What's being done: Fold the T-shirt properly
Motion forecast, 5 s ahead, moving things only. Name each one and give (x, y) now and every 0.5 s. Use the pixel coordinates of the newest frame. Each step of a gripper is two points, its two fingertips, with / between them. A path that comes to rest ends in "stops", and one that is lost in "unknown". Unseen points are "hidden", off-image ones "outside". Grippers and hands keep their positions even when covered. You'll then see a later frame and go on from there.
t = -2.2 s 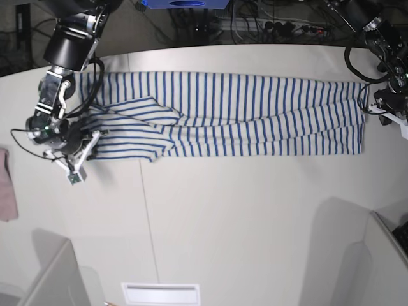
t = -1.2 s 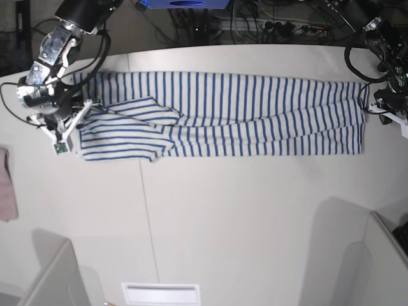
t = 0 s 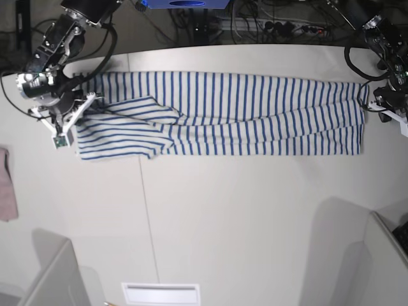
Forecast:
blue and white striped T-shirt: (219, 115) (219, 115) (219, 115) (221, 115) (221, 115) (222, 115) (222, 115) (223, 114) (230, 113) (230, 113) (225, 113)
robot's left gripper: (382, 121)/(382, 121) (382, 120)/(382, 120) (386, 122)/(386, 122) (393, 124)/(392, 124) (403, 118)/(382, 123) (372, 119)/(348, 122) (359, 121)/(340, 124) (365, 115)/(362, 116) (358, 126)/(355, 125) (326, 121)/(323, 120) (283, 130)/(280, 129)
robot's right gripper: (80, 125)/(79, 126) (90, 115)/(89, 115) (90, 119)/(75, 121) (109, 116)/(109, 116) (102, 125)/(102, 125) (111, 125)/(111, 125) (119, 121)/(119, 121) (120, 118)/(120, 118) (123, 110)/(123, 110) (124, 106)/(124, 106) (124, 106)/(124, 106)

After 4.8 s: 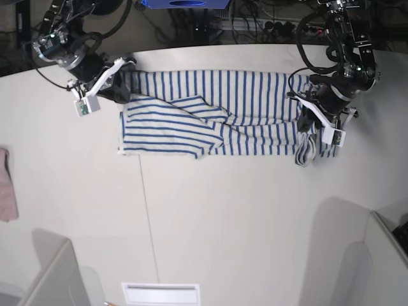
robot's left gripper: (301, 130)/(298, 129) (276, 127)/(273, 126) (277, 122)/(274, 121) (278, 122)/(274, 121) (277, 128)/(257, 122) (266, 129)/(246, 122) (375, 100)/(375, 100) (388, 85)/(388, 85) (374, 89)/(374, 89) (372, 99)/(371, 99) (342, 107)/(342, 107)
robot's right gripper: (124, 106)/(124, 106) (124, 106)/(124, 106) (124, 107)/(124, 107) (124, 107)/(124, 107) (124, 106)/(124, 106) (111, 109)/(111, 109) (94, 129)/(74, 128) (119, 130)/(104, 125) (141, 121)/(128, 117) (138, 117)/(131, 115) (133, 121)/(131, 121)

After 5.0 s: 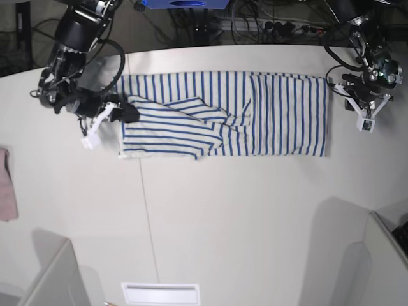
blue and white striped T-shirt: (223, 115) (217, 121) (222, 128) (235, 127) (239, 126) (240, 125) (240, 123) (239, 122) stops
robot's left gripper: (342, 107)/(342, 107) (296, 119)/(296, 119) (279, 118)/(279, 118) (284, 116)/(284, 116) (285, 113)/(285, 113) (318, 107)/(318, 107) (373, 109)/(372, 109) (391, 103)/(391, 103) (399, 93)/(399, 93) stops
robot's right gripper: (133, 121)/(131, 121) (136, 145)/(133, 144) (195, 145)/(192, 145) (246, 139)/(243, 140) (268, 128)/(265, 129) (263, 131)/(260, 131) (270, 133)/(252, 134) (319, 105)/(301, 118) (245, 120)/(245, 120) (232, 131)/(232, 131) (286, 72)/(286, 72)

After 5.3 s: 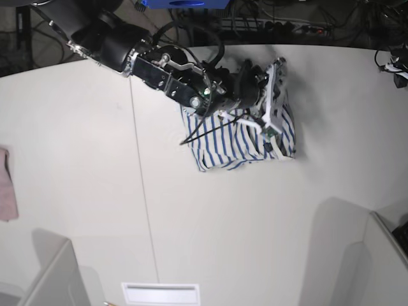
blue and white striped T-shirt: (238, 119) (239, 120) (240, 119) (240, 119) (240, 119) (240, 119) (240, 119) (242, 118) (230, 110) (209, 109) (193, 114)
robot's left gripper: (397, 87)/(397, 87) (396, 91)/(396, 91) (395, 90)/(395, 90) (387, 95)/(386, 95) (346, 109)/(345, 109) (331, 116)/(299, 109) (305, 120)/(280, 123) (291, 120)/(276, 117) (258, 128)/(255, 123) (222, 137)/(222, 130) (194, 156)/(194, 150)
robot's right gripper: (278, 98)/(278, 98) (270, 154)/(270, 154) (279, 155)/(279, 155) (309, 157)/(309, 157) (207, 170)/(207, 170) (195, 146)/(195, 146) (182, 146)/(182, 146) (146, 137)/(146, 137) (105, 116)/(105, 116) (91, 98)/(91, 98) (91, 97)/(91, 97)

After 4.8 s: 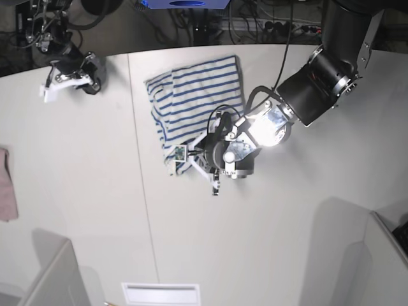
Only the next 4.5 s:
blue and white striped T-shirt: (198, 112) (190, 115) (188, 115) (186, 121) stops
robot's left gripper: (205, 153)/(205, 146) (178, 149)/(179, 143) (185, 155)/(187, 148) (170, 180)/(176, 152) (230, 226)/(228, 223) (283, 130)/(282, 129) (272, 55)/(272, 55) outside outside (255, 9)/(255, 9)
robot's right gripper: (92, 96)/(92, 96) (90, 97)/(90, 97) (92, 98)/(92, 98) (98, 96)/(98, 96) (92, 119)/(92, 119) (73, 94)/(73, 94) (104, 33)/(104, 33) outside outside (159, 9)/(159, 9)

